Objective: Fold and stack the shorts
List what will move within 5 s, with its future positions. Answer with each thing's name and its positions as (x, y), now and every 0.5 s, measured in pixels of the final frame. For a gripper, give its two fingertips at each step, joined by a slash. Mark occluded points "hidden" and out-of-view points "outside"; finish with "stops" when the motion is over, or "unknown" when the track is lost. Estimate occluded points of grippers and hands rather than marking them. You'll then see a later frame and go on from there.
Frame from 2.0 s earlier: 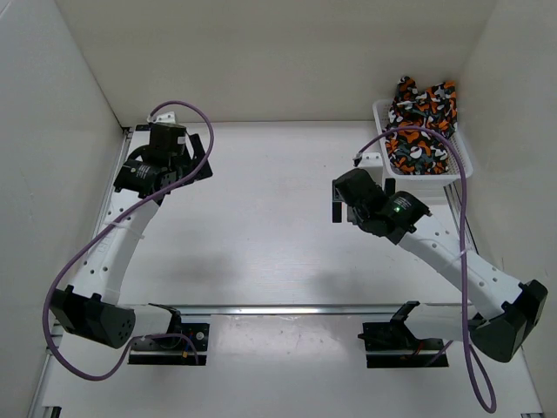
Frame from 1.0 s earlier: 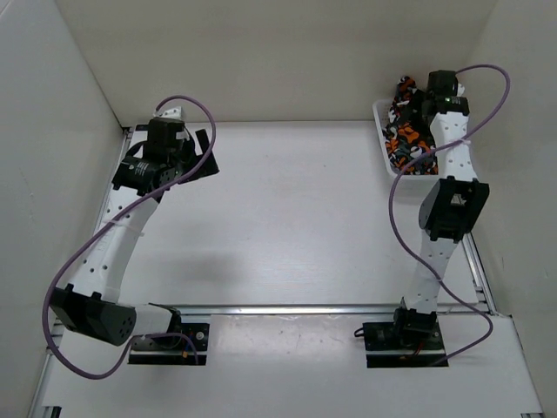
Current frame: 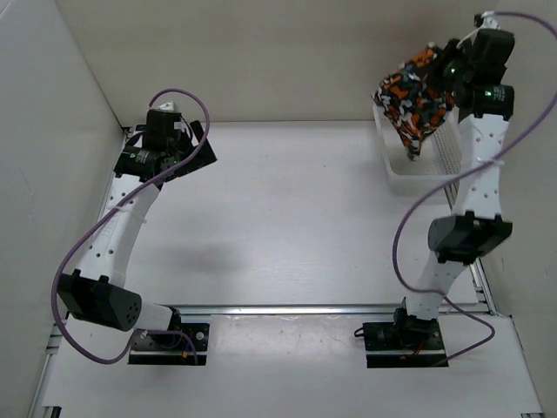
orange camouflage shorts: (418, 96) (281, 130) (258, 207) (257, 209) (259, 196) (277, 155) (280, 207) (280, 207) (280, 207) (281, 193) (288, 184)
robot's left gripper: (185, 169)/(213, 156) (138, 161)/(167, 142) (176, 186)/(188, 180) (199, 203)/(223, 194) (214, 176)/(214, 176) (186, 138)/(195, 133) (196, 225)/(208, 217) (188, 242)/(206, 229) (191, 244)/(198, 239) (198, 236)/(198, 236) (186, 132)/(186, 132)
robot's right gripper: (416, 71)/(416, 71) (320, 118)/(323, 117) (336, 198)/(339, 198) (303, 225)/(324, 229) (291, 180)/(291, 180) (318, 151)/(321, 150) (344, 235)/(366, 238) (341, 245)/(360, 261) (334, 252)/(345, 269) (340, 247)/(340, 247) (357, 133)/(357, 133)

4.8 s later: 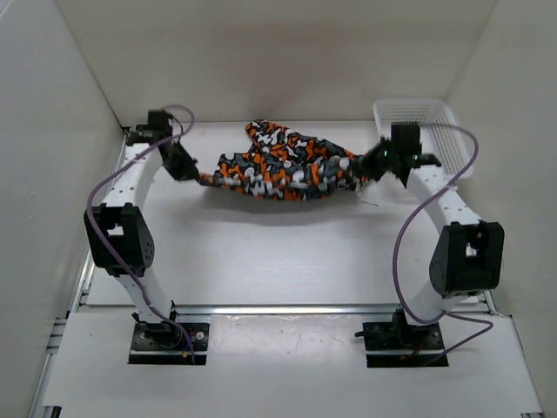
orange camouflage shorts: (285, 165) (290, 202) (292, 220) (292, 220) (287, 196) (274, 151) (245, 175) (250, 210) (260, 225) (262, 221) (266, 234)
robot's left gripper: (198, 178)/(198, 178) (189, 201)/(189, 201) (199, 236)/(199, 236) (198, 236)/(198, 236) (197, 221)/(197, 221) (151, 112)/(151, 112) (43, 126)/(43, 126) (100, 107)/(100, 107) (181, 128)/(181, 128) (176, 127)/(176, 127) (177, 208)/(177, 208)
robot's right gripper: (349, 167)/(349, 167) (358, 213)/(359, 213) (348, 250)/(367, 265) (341, 276)/(350, 294) (352, 250)/(352, 250) (363, 140)/(363, 140) (388, 168)/(388, 168) (368, 167)/(368, 167) (338, 172)/(338, 172) (333, 156)/(333, 156) (349, 183)/(349, 183)

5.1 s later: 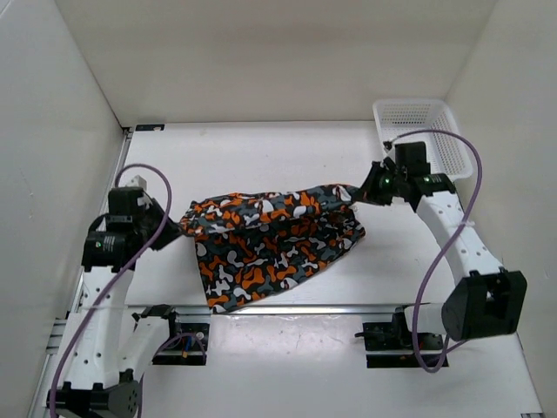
orange camouflage shorts: (268, 239) (266, 226) (266, 223) (265, 224) (268, 224) (274, 224) (277, 224) (278, 224) (283, 219) (279, 202) (277, 195)
robot's left gripper: (183, 230)/(183, 230) (182, 196)/(182, 196) (171, 153)/(192, 137) (165, 179)/(187, 164) (184, 200)/(207, 187) (213, 281)/(239, 271) (232, 284)/(232, 284) (215, 234)/(224, 230) (222, 242)/(222, 242) (188, 200)/(210, 188) (189, 256)/(210, 239)
robot's right gripper: (354, 198)/(354, 198) (352, 177)/(352, 177) (343, 160)/(359, 166) (323, 180)/(323, 180) (331, 190)/(343, 193) (349, 186)/(370, 195) (358, 235)/(373, 246) (358, 235)/(368, 242) (360, 230)/(360, 230) (347, 224)/(364, 237) (356, 221)/(368, 231)

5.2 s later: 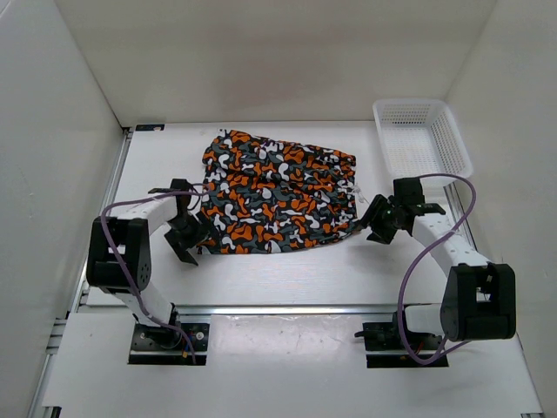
orange camouflage shorts: (277, 195) (277, 195) (277, 192) (278, 175) (281, 161) (272, 204) (272, 208) (270, 207) (269, 206) (283, 221) (295, 232)
robot's left gripper: (197, 263)/(218, 247) (209, 246)/(209, 246) (210, 245)/(210, 245) (205, 202)/(205, 202) (155, 125)/(155, 125) (113, 131)/(113, 131) (164, 84)/(164, 84) (192, 136)/(192, 136) (182, 136)/(182, 136) (221, 210)/(221, 210) (245, 255)/(245, 255)
robot's right gripper: (355, 227)/(367, 237) (353, 230)/(365, 240) (347, 232)/(354, 239) (356, 190)/(356, 190) (391, 134)/(391, 134) (433, 149)/(433, 149) (377, 127)/(377, 127) (334, 144)/(334, 144) (329, 143)/(329, 143) (364, 171)/(364, 171) (383, 210)/(383, 210)

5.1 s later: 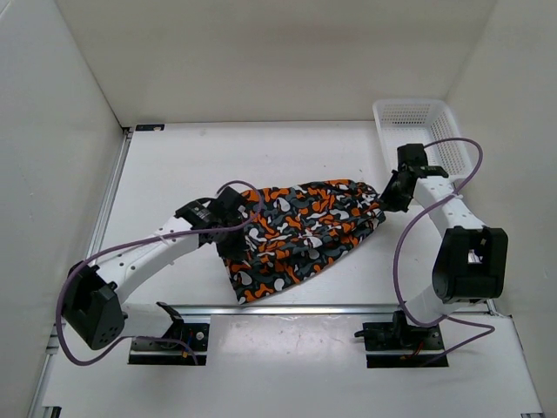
orange camouflage shorts: (298, 233) (296, 242) (296, 243) (292, 241) (278, 232) (278, 230) (278, 230) (278, 232) (278, 234) (275, 238) (261, 246)
robot's left gripper: (247, 258)/(247, 258) (252, 295)/(260, 294) (230, 276)/(256, 267) (222, 271)/(231, 266) (207, 232)/(212, 229) (200, 224)/(210, 218) (206, 224)/(206, 224) (218, 235)/(218, 235) (215, 241)/(215, 241) (224, 239)/(224, 239) (218, 236)/(218, 236)
robot's right gripper: (384, 208)/(384, 208) (384, 217)/(385, 217) (377, 214)/(400, 229) (372, 231)/(373, 232) (335, 244)/(360, 256) (358, 233)/(380, 249) (362, 233)/(362, 233) (372, 229)/(372, 229) (369, 198)/(370, 198) (299, 205)/(299, 205) (250, 234)/(250, 234)

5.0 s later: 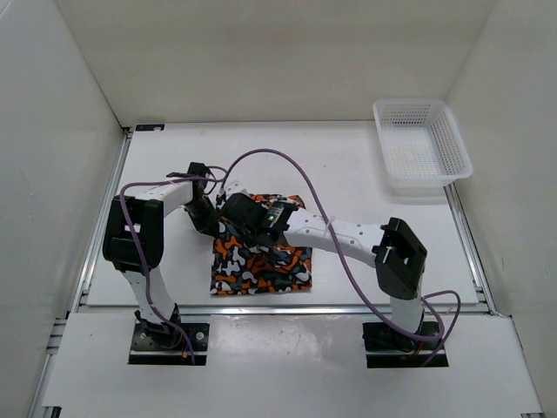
orange camouflage shorts: (261, 246) (250, 246) (246, 245) (246, 245) (245, 243) (242, 241) (242, 240) (242, 240) (244, 239) (266, 223) (285, 209)
robot's left gripper: (218, 236)/(218, 236) (215, 236)/(215, 236) (200, 224)/(205, 221) (202, 195)/(202, 195) (233, 225)/(233, 225) (227, 213)/(227, 213) (181, 161)/(205, 155) (176, 204)/(199, 196) (174, 205)/(196, 196) stops
robot's right gripper: (249, 234)/(250, 234) (226, 230)/(227, 230) (200, 242)/(222, 222) (271, 212)/(271, 212) (266, 220)/(266, 220) (274, 224)/(282, 222) (337, 181)/(370, 184) (293, 230)/(316, 228) (277, 243)/(279, 243) (311, 216)/(311, 216) (325, 192)/(353, 199)

